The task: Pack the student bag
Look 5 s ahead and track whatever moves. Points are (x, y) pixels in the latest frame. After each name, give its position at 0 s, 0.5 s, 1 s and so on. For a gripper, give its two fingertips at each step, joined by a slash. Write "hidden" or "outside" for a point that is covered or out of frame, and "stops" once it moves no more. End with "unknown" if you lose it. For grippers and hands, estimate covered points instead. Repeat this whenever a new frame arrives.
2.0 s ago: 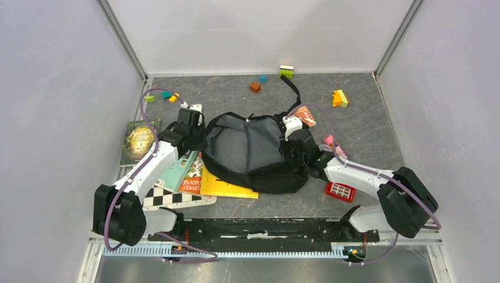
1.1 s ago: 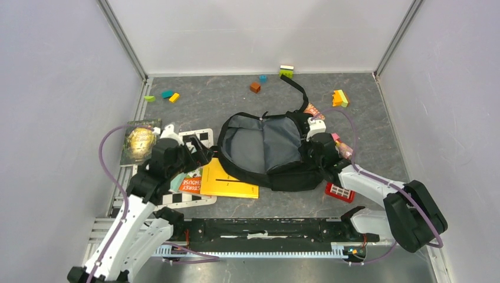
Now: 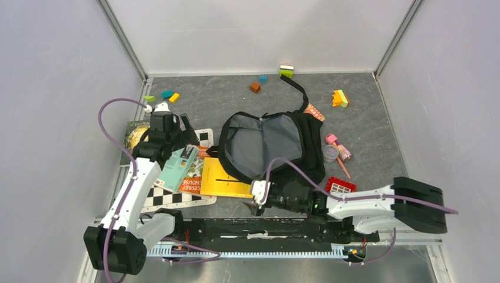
yellow book: (230, 177) (230, 177) (230, 177) (231, 180) (233, 183) (236, 185) (244, 175) (249, 168) (244, 172) (239, 174) (234, 173)
robot's left gripper: (174, 143)/(194, 135) (173, 145)/(193, 136) (172, 145)/(192, 136) (172, 145)/(192, 136) (172, 145)/(192, 136) (169, 142)/(190, 133) (165, 137)/(186, 128) (196, 157)/(208, 148) (207, 164)/(214, 152) (212, 172)/(218, 162) (215, 168)/(216, 167)
robot's right gripper: (243, 201)/(248, 178) (221, 206)/(224, 184) (223, 204)/(226, 185) (220, 197)/(224, 181) (218, 185)/(218, 184) (223, 198)/(223, 198) (241, 182)/(241, 182) (242, 176)/(242, 175) (235, 182)/(235, 182) (227, 187)/(227, 186) (221, 199)/(229, 182)

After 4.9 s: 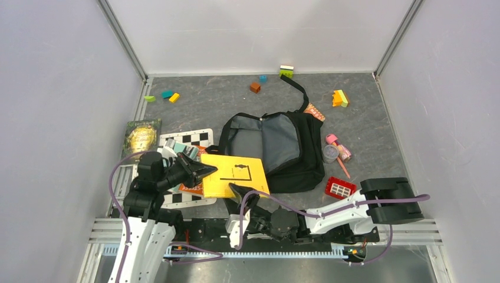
black backpack with grey lining: (271, 151) (271, 151) (271, 151) (271, 151) (272, 150) (274, 147) (276, 146) (282, 145) stops
yellow book: (234, 176) (228, 152) (221, 129) (225, 125) (231, 126) (239, 132) (245, 144) (264, 145) (273, 146) (273, 142) (276, 146)
pink-capped tube: (338, 147) (338, 147) (338, 147) (338, 147) (338, 147) hidden hidden hidden (360, 124) (368, 107) (371, 91)
small orange notepad: (312, 114) (312, 114) (312, 114) (312, 114) (312, 114) (312, 114) (313, 114) (316, 113) (321, 109) stops
robot's left gripper: (216, 168)/(216, 168) (203, 142)/(203, 142) (208, 121)/(209, 121) (214, 111)/(214, 111) (215, 117)/(216, 117) (224, 123)/(225, 122) (234, 136)/(235, 135) (259, 137)/(260, 137) (262, 140)/(262, 139) (263, 135)/(264, 135) (267, 136)/(268, 136)
robot's right gripper: (222, 197)/(227, 184) (231, 195)/(245, 170) (259, 146)/(279, 132) (287, 140)/(307, 133) (292, 145)/(293, 145) (290, 129)/(290, 129) (287, 127)/(287, 127) (285, 124)/(285, 124) (280, 126)/(280, 126) (277, 117)/(277, 117) (267, 120)/(267, 120)

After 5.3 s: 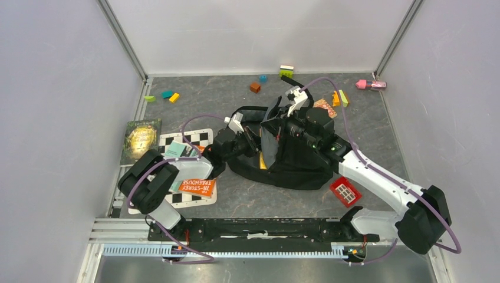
teal paperback with illustrated cover: (173, 167) (173, 167) (173, 167) (174, 167) (175, 167) (175, 167) (175, 168) (173, 167) (183, 158) (213, 145) (238, 143)
pink-capped tube: (371, 84) (369, 74) (368, 71) (368, 75) (369, 82) (369, 84) (369, 80) (369, 75) (369, 77) stops
robot's left gripper: (272, 143)/(272, 143) (255, 143)/(269, 140) (230, 136)/(248, 134) (187, 153)/(205, 142) (175, 158)/(195, 148) (176, 154)/(197, 152) (180, 155)/(199, 156) (184, 151)/(186, 151) (184, 140)/(186, 140) (208, 131)/(210, 132) (230, 126)/(232, 126)
robot's right gripper: (262, 123)/(262, 123) (264, 121)/(264, 121) (271, 120)/(271, 120) (284, 127)/(284, 127) (301, 144)/(305, 143) (301, 146)/(307, 145) (299, 146)/(305, 145) (298, 145)/(305, 144) (296, 145)/(314, 141) (299, 143)/(320, 138) (292, 139)/(297, 138)

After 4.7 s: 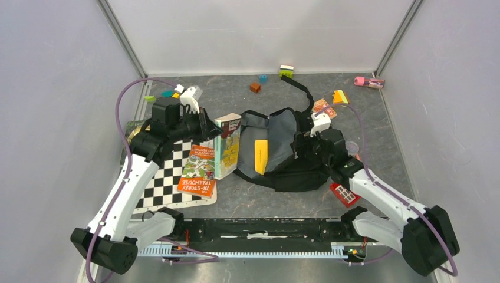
teal paperback with illustrated cover: (227, 145) (247, 142) (258, 140) (256, 143) (250, 145) (240, 140) (257, 132) (266, 138) (273, 145) (279, 150) (280, 152)
robot's left gripper: (220, 130)/(222, 130) (237, 124)/(238, 124) (250, 122)/(251, 122) (245, 126)/(246, 126) (233, 130)/(234, 129) (228, 124)/(230, 124) (247, 114)/(248, 113) (244, 130)/(246, 129) (252, 134)/(254, 134) (274, 137)/(275, 137) (251, 133)/(270, 131)
robot's right gripper: (292, 143)/(312, 138) (294, 132)/(294, 132) (296, 129)/(296, 129) (297, 129)/(297, 129) (297, 128)/(297, 128) (297, 125)/(297, 125) (297, 125)/(297, 125) (298, 124)/(298, 124) (297, 124)/(297, 124) (289, 123)/(289, 123) (292, 122)/(292, 122)

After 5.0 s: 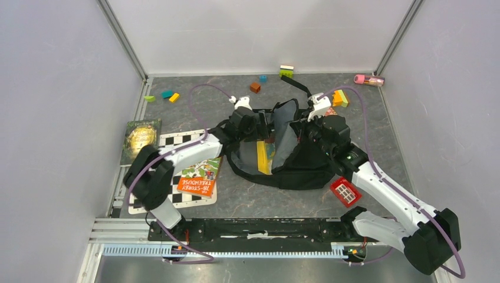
dark green book with gold emblem: (141, 141) (141, 141) (141, 141) (141, 141) (141, 141) (141, 141) (141, 141) (145, 139) (149, 136) stops
robot's left gripper: (251, 133)/(270, 130) (188, 139)/(209, 132) (137, 133)/(157, 123) (125, 169)/(137, 151) (129, 168)/(135, 148) (127, 169)/(132, 150) (126, 166)/(130, 151) (130, 157)/(130, 157) (140, 150)/(140, 150) (124, 164)/(129, 147) (129, 163)/(134, 148)

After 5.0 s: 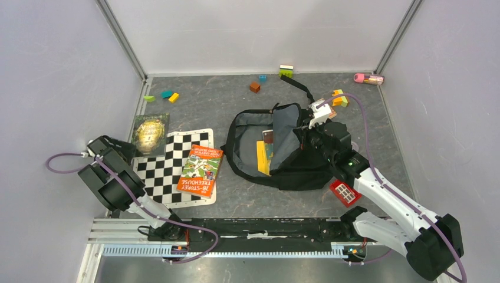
dark green book with gold emblem: (150, 135) (151, 135) (153, 133) (154, 132) (156, 131) stops
robot's left gripper: (129, 163)/(134, 148) (132, 158)/(134, 149) (132, 151)/(133, 147) (130, 145)/(134, 134) (138, 150)/(152, 135) (137, 148)/(152, 134) (140, 146)/(154, 135) (162, 141)/(176, 135) (148, 144)/(167, 135) (137, 150)/(153, 137) (150, 143)/(162, 134)
robot's right gripper: (295, 128)/(295, 128) (295, 128)/(295, 128) (295, 128)/(295, 128) (298, 128)/(299, 128) (309, 143)/(328, 139) (306, 115)/(331, 110) (286, 123)/(305, 116) (243, 131)/(259, 120) (206, 133)/(221, 120) (206, 138)/(221, 125) (206, 137)/(220, 125)

